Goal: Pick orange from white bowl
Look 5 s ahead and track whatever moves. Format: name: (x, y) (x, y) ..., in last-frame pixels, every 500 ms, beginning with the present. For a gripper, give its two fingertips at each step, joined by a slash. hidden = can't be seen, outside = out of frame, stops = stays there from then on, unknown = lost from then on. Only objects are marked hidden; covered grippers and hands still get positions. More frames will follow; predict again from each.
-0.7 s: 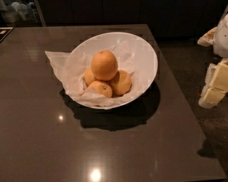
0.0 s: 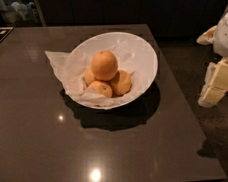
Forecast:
robot gripper: (203, 103)/(197, 41) (198, 100)/(193, 39) (192, 97)/(189, 36) (174, 87)/(174, 33) (166, 85)/(163, 36) (148, 89)/(149, 39) (134, 89)/(138, 41) (127, 87)/(132, 41) (120, 85)/(125, 42) (113, 84)/(118, 45) (110, 86)/(114, 48)

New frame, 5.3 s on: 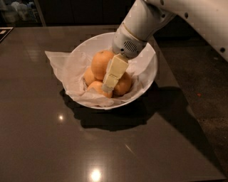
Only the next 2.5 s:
large orange: (104, 65) (103, 66) (103, 66) (101, 65) (99, 64) (98, 62)
robot gripper: (106, 89)/(110, 51) (102, 88)/(106, 51) (101, 83)/(106, 52) (99, 81)/(104, 50) (97, 79)/(102, 49) (95, 79)/(100, 47)

